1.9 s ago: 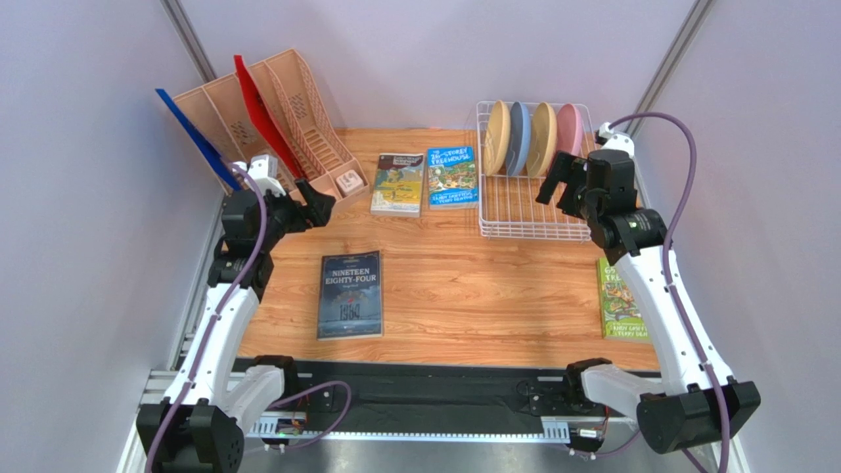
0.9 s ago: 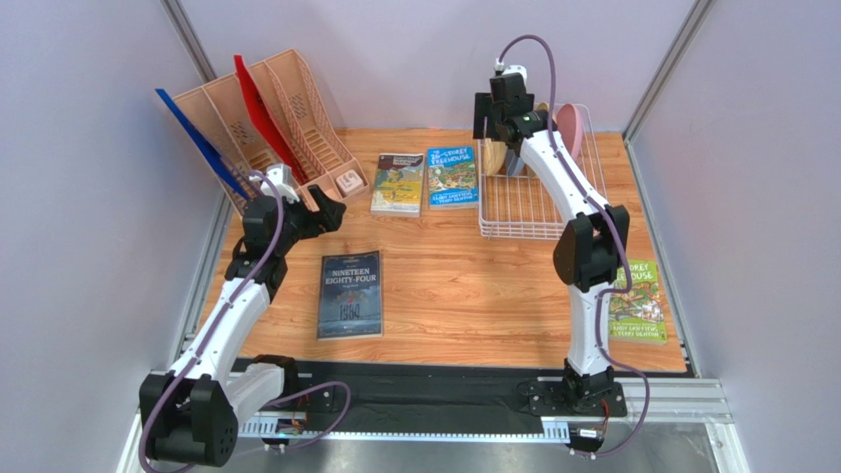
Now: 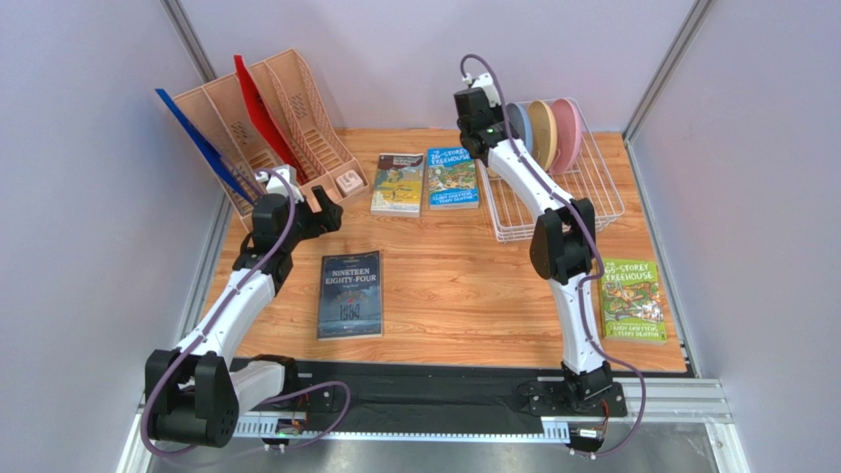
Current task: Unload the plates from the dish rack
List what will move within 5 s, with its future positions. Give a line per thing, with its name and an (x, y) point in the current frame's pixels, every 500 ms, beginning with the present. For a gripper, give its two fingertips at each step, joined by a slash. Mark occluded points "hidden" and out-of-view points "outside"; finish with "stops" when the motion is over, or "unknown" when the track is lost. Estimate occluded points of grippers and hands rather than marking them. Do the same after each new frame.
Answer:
yellow plate: hidden (506, 116) (482, 168) (445, 246) (435, 253) (438, 279) stops
blue plate: (518, 138) (514, 139) (509, 142) (509, 142) (509, 142) (509, 142) (509, 142) (509, 142) (509, 142) (507, 125) (527, 122)
robot's left gripper: (309, 215)/(340, 208) (312, 216)/(343, 210) (360, 208)/(384, 210) (398, 226)/(419, 232) (405, 238)/(405, 238) (410, 264)/(410, 264) (395, 264)/(418, 264) (385, 236)/(412, 239) (380, 234)/(407, 239) (381, 237)/(409, 242) (380, 231)/(408, 235)
robot's right gripper: (511, 129)/(512, 129) (515, 117)/(515, 117) (522, 173)/(523, 173) (484, 246)/(485, 246) (469, 247)/(490, 249) (501, 206)/(541, 211) (515, 174)/(553, 181) (513, 126)/(528, 125) (525, 137)/(529, 136) (530, 123)/(530, 122) (545, 128)/(546, 128)

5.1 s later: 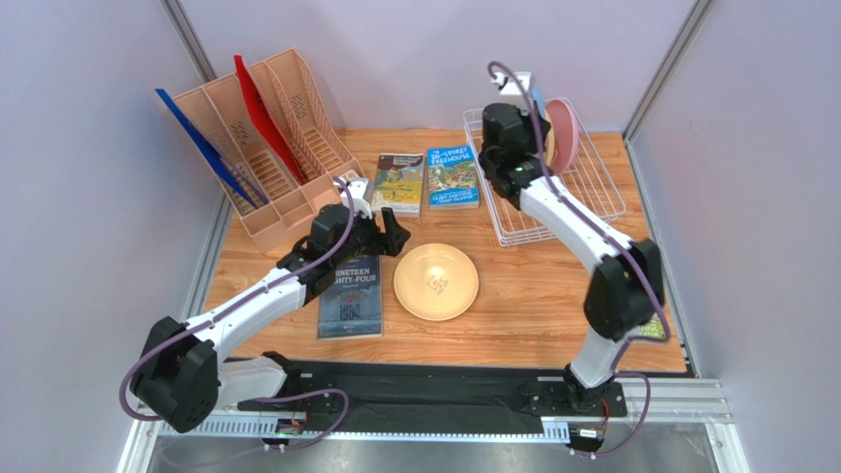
blue plate: (531, 122) (488, 197) (467, 233) (460, 248) (447, 256) (438, 266) (436, 277) stops
yellow plate: (537, 139) (536, 139) (535, 139) (535, 139) (535, 139) (535, 139) (535, 139) (534, 140) (534, 140) (537, 137) (554, 126)
robot's left gripper: (381, 229)/(409, 233) (396, 223)/(422, 229) (420, 227)/(441, 232) (427, 232)/(427, 232) (411, 245)/(411, 245) (403, 254)/(403, 254) (400, 267)/(401, 267) (389, 264)/(409, 265) (388, 251)/(409, 255) (383, 244)/(405, 248) (377, 246)/(402, 250)
robot's right gripper: (549, 125)/(550, 125) (517, 198)/(518, 198) (499, 236)/(500, 236) (494, 236)/(515, 239) (508, 223)/(541, 229) (530, 191)/(566, 201) (541, 172)/(575, 183) (541, 147)/(573, 155) (551, 137)/(566, 138) (559, 140)/(559, 140) (572, 129)/(573, 129)

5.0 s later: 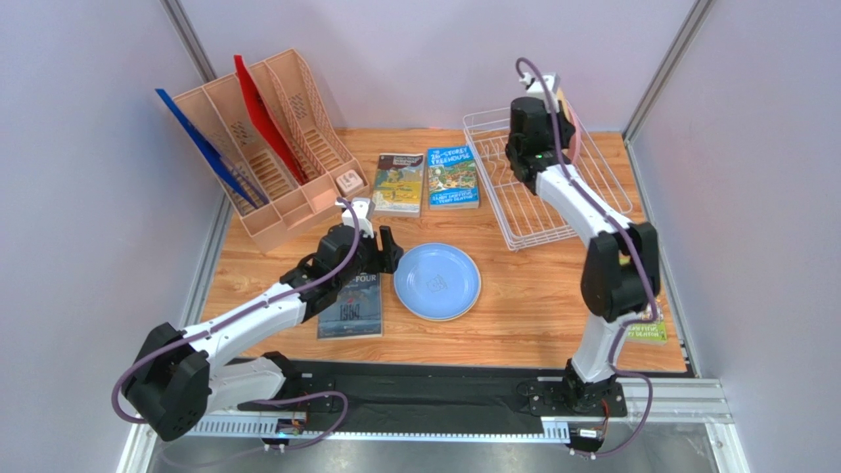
yellow plate: (556, 125) (514, 164) (464, 236) (454, 245) (441, 261) (438, 276) stops
pink plate: (560, 137) (557, 137) (557, 137) (557, 137) (557, 137) (557, 137) (557, 137) (553, 135) hidden hidden (518, 166)
robot's left gripper: (377, 246)/(402, 250) (398, 240)/(422, 246) (414, 236)/(434, 241) (418, 242)/(418, 242) (408, 260)/(408, 260) (399, 267)/(416, 267) (392, 253)/(413, 256) (396, 248)/(417, 253) (426, 195)/(449, 202) (462, 182)/(483, 189) (479, 174)/(496, 179)
robot's right gripper: (572, 129)/(573, 129) (540, 184)/(541, 184) (496, 243)/(497, 243) (490, 239)/(510, 243) (531, 184)/(562, 192) (550, 156)/(582, 165) (559, 142)/(586, 147) (579, 139)/(579, 139) (584, 134)/(585, 134) (603, 124)/(604, 124) (547, 193)/(547, 193)

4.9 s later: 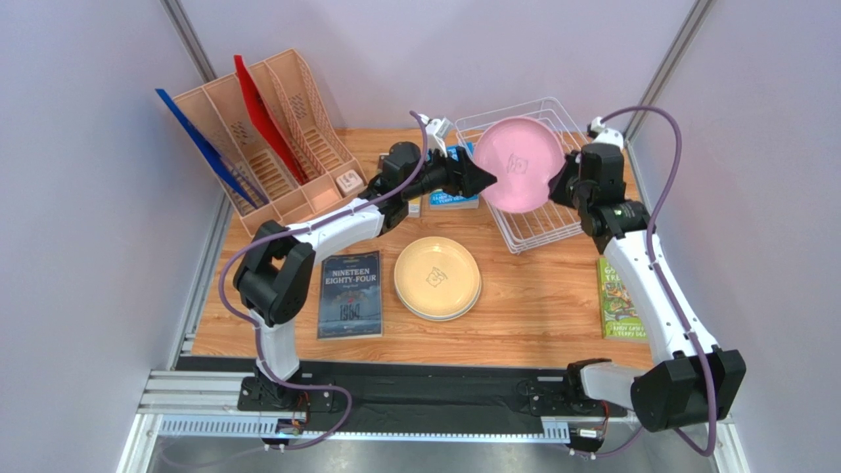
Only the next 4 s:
pink plate: (518, 164) (516, 177) (516, 175) (502, 185) (479, 210) (444, 248) (438, 269) (438, 277) (438, 277)
robot's left gripper: (479, 173)/(497, 178) (470, 177)/(488, 183) (463, 175)/(482, 181) (476, 182)/(476, 182) (446, 207)/(446, 207) (412, 247)/(412, 247) (406, 270)/(408, 270) (386, 252)/(415, 255) (337, 229)/(373, 237)
robot's right gripper: (553, 184)/(554, 184) (549, 200)/(550, 200) (550, 197)/(551, 197) (537, 206)/(538, 206) (534, 193)/(560, 207) (546, 187)/(575, 202) (545, 194)/(574, 208) (546, 204)/(576, 217) (536, 205)/(568, 210)

